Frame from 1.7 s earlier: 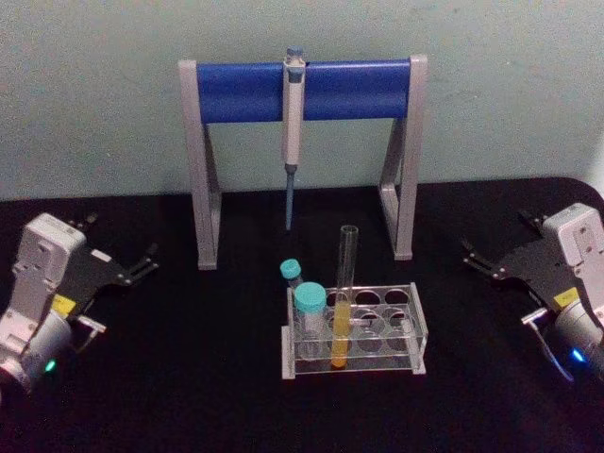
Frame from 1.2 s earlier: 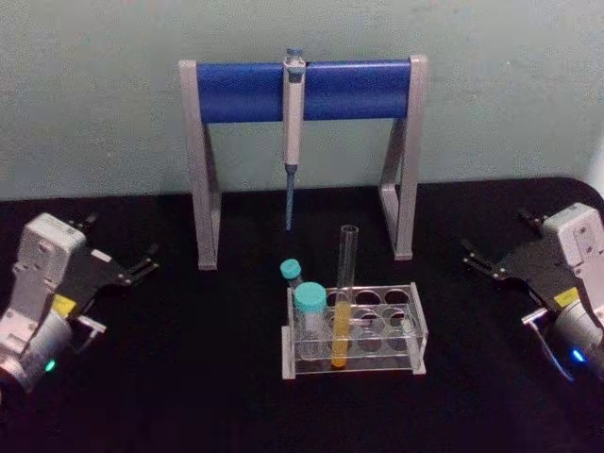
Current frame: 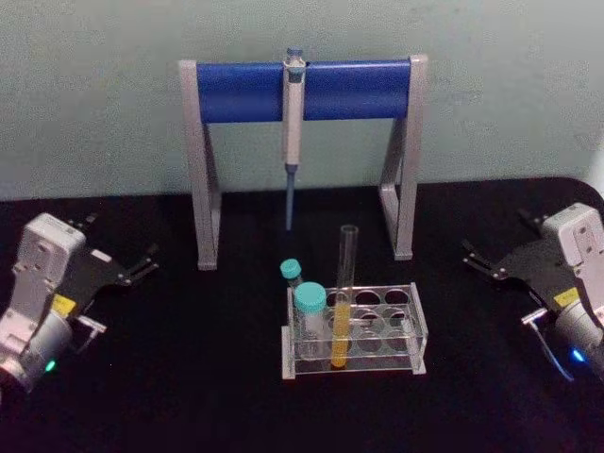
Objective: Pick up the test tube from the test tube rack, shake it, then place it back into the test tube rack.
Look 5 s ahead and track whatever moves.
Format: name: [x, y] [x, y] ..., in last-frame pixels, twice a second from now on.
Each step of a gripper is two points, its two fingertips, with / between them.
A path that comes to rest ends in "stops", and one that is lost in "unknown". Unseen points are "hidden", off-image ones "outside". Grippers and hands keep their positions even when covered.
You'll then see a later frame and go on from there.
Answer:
robot's right gripper: [468, 242]/[522, 212] [469, 243]/[523, 213] [464, 263]/[518, 232] [421, 292]/[473, 261] [365, 295]/[411, 264] [337, 280]/[380, 252] [328, 277]/[370, 250] [325, 277]/[367, 250] [330, 272]/[362, 252] [341, 266]/[354, 258] [343, 266]/[353, 259]

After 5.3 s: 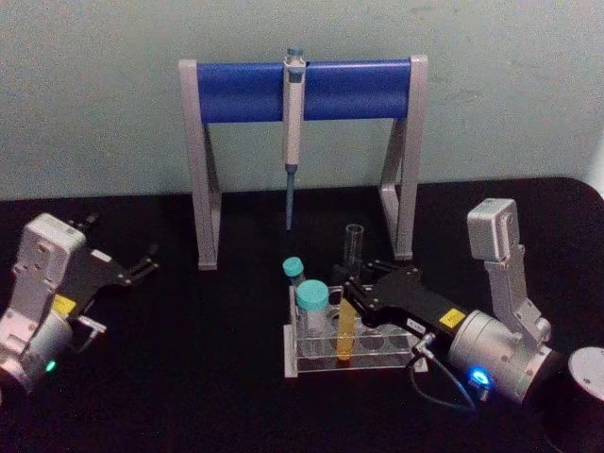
glass test tube with orange liquid: [349, 293] [341, 300] [343, 296] [349, 260] [355, 223] [367, 206] [394, 214] [372, 231] [367, 209] [386, 218] [405, 226]
robot's right gripper: [340, 266]/[351, 259] [331, 278]/[342, 269] [332, 275]/[342, 266] [340, 240]/[351, 230] [347, 194]/[358, 184] [356, 182]/[368, 173] [394, 194]/[406, 185] [357, 210]/[369, 201] [359, 183]/[371, 175] [375, 185]/[388, 176] [394, 206]/[407, 196]

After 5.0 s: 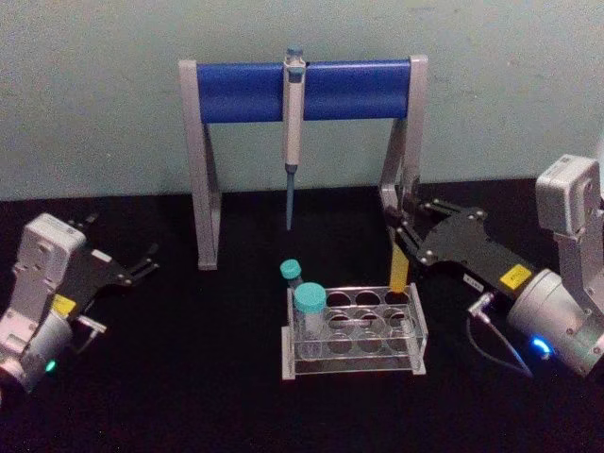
glass test tube with orange liquid: [405, 226] [370, 222] [368, 205] [386, 200] [402, 210] [393, 230] [361, 221] [377, 204] [381, 205] [377, 215] [374, 226]
robot's right gripper: [394, 206]/[407, 196] [353, 218]/[365, 208] [364, 180]/[376, 172] [377, 178]/[390, 170] [397, 185]/[410, 176] [380, 226]/[392, 215] [354, 200]/[366, 191] [369, 182]/[382, 173] [374, 182]/[386, 174] [373, 185]/[385, 176] [367, 203]/[379, 194]

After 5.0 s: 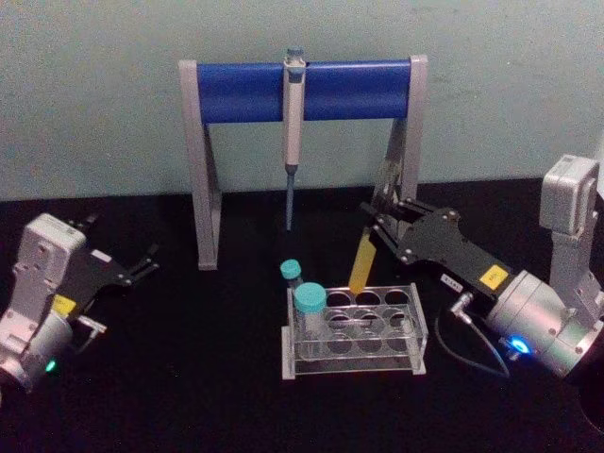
glass test tube with orange liquid: [374, 226] [361, 253] [355, 265] [351, 273] [348, 281] [345, 290] [344, 293] [343, 295] [344, 296] [351, 298] [350, 297]
robot's right gripper: [367, 203]/[379, 194] [353, 232]/[363, 222] [347, 244]/[356, 233] [345, 250]/[354, 240] [338, 261]/[348, 251] [335, 268]/[345, 258] [334, 274]/[344, 265] [334, 274]/[343, 265] [328, 278]/[347, 260] [319, 287]/[356, 252] [318, 288]/[358, 251]

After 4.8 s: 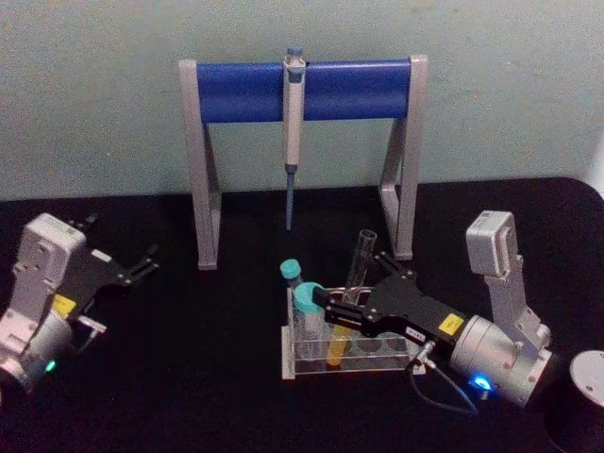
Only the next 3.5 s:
robot's right gripper: [318, 289]/[358, 251] [333, 259]/[375, 222] [403, 204]/[460, 172] [438, 250]/[496, 227] [444, 289]/[498, 271] stops

